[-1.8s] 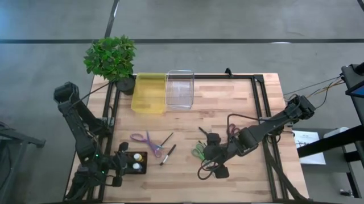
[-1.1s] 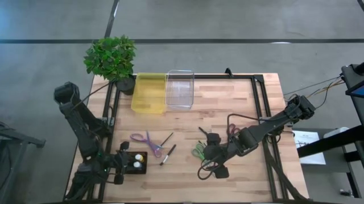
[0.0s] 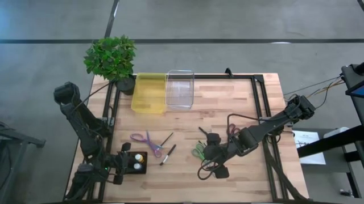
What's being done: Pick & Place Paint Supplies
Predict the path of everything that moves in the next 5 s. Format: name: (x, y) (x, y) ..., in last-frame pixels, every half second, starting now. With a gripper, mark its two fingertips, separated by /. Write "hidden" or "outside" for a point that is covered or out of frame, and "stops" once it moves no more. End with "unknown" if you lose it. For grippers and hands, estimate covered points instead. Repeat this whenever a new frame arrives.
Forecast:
robot's left gripper: (140, 164)/(139, 170) (141, 163)/(139, 171) (143, 152)/(143, 160) (159, 133)/(159, 140) (160, 137)/(159, 144) (158, 145)/(156, 152) stops

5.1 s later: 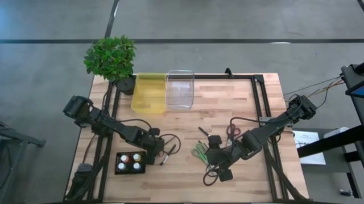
purple scissors: (150, 145) (150, 145) (156, 143) (159, 118) (148, 95) (147, 93) (151, 91) (156, 89) (160, 87) stops
robot's left gripper: (159, 147)/(158, 152) (160, 146)/(159, 151) (167, 140)/(165, 145) (169, 109)/(172, 114) (156, 77)/(161, 79) (152, 73)/(156, 75) (153, 76)/(158, 78) (157, 75)/(166, 80) (167, 80)/(174, 88) (180, 120)/(177, 135) (171, 132)/(172, 147)
robot's right gripper: (209, 170)/(205, 155) (209, 170)/(205, 155) (209, 170)/(205, 155) (209, 170)/(205, 155) (210, 171)/(207, 156) (211, 171)/(207, 156) (211, 171)/(207, 156) (211, 171)/(208, 156) (212, 170)/(209, 155) (209, 173)/(207, 159) (201, 159)/(203, 146)

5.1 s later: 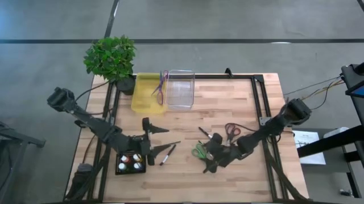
robot's right gripper: (199, 158)/(202, 146) (194, 153)/(199, 142) (195, 152)/(201, 141) (198, 155)/(203, 144) (200, 151)/(203, 145) (200, 151)/(201, 147) (197, 155)/(198, 152) (193, 150)/(194, 148) (194, 152)/(196, 145) stops

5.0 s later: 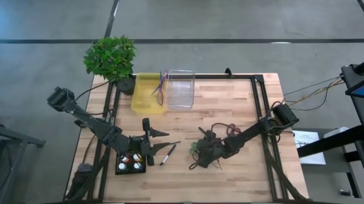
green scissors: (201, 154) (205, 153) (207, 152) (208, 152) (208, 154) (208, 154) (205, 155) (194, 144) (183, 149) (174, 168) (172, 172)
thick black and silver paintbrush: (168, 155) (168, 155) (168, 155) (168, 155) (168, 155) (168, 155) (168, 155) (168, 155) (165, 152) (162, 148) (161, 147)
robot's left gripper: (169, 135)/(170, 143) (169, 135)/(170, 143) (170, 136)/(170, 145) (170, 136)/(170, 145) (170, 136)/(170, 145) (170, 136)/(170, 145) (170, 136)/(170, 145) (171, 127)/(173, 142) (175, 119)/(179, 132) (177, 126)/(179, 139) (172, 154)/(169, 169)
robot's right gripper: (195, 151)/(197, 144) (199, 154)/(201, 147) (201, 156)/(201, 149) (201, 152)/(201, 149) (198, 154)/(198, 151) (196, 157)/(196, 154) (195, 157)/(194, 154) (188, 142)/(188, 140) (185, 135)/(185, 134) (188, 140)/(188, 140) (198, 148)/(198, 148)

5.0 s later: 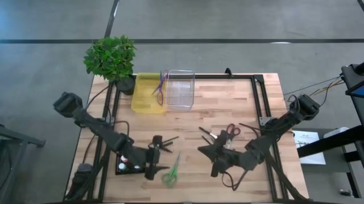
green scissors: (172, 172) (172, 172) (172, 172) (172, 172) (173, 173) (174, 175) (173, 172) (171, 169) (170, 165) (172, 156) (165, 148)
robot's left gripper: (173, 152)/(170, 167) (178, 159)/(178, 172) (172, 155)/(178, 166) (175, 160)/(180, 166) (176, 166)/(180, 170) (173, 164)/(177, 168) (174, 166)/(178, 170) (174, 164)/(175, 165) (176, 156)/(177, 157) (179, 152)/(179, 152) (169, 127)/(169, 127)
robot's right gripper: (198, 148)/(198, 148) (199, 147)/(200, 146) (207, 145)/(207, 145) (211, 144)/(211, 144) (217, 141)/(217, 141) (219, 140)/(219, 140) stops

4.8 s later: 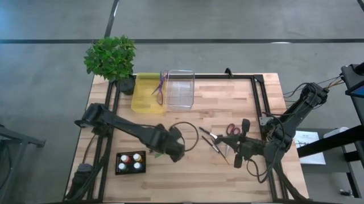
green scissors: (165, 148) hidden (155, 96) (154, 97) stops
robot's left gripper: (174, 140)/(174, 140) (164, 102)/(164, 102) (159, 85)/(159, 85) (154, 89)/(155, 89) (152, 83)/(159, 89) (157, 79)/(164, 88) (167, 107)/(169, 121) (166, 119)/(167, 132) stops
robot's right gripper: (220, 139)/(220, 139) (220, 139)/(220, 139) (221, 135)/(221, 135) (221, 135)/(221, 134) (221, 135)/(221, 135) (222, 135)/(222, 134) (233, 130)/(233, 130) (239, 137)/(238, 129) (235, 143)/(233, 135) (230, 143)/(228, 139) (224, 145)/(222, 141)

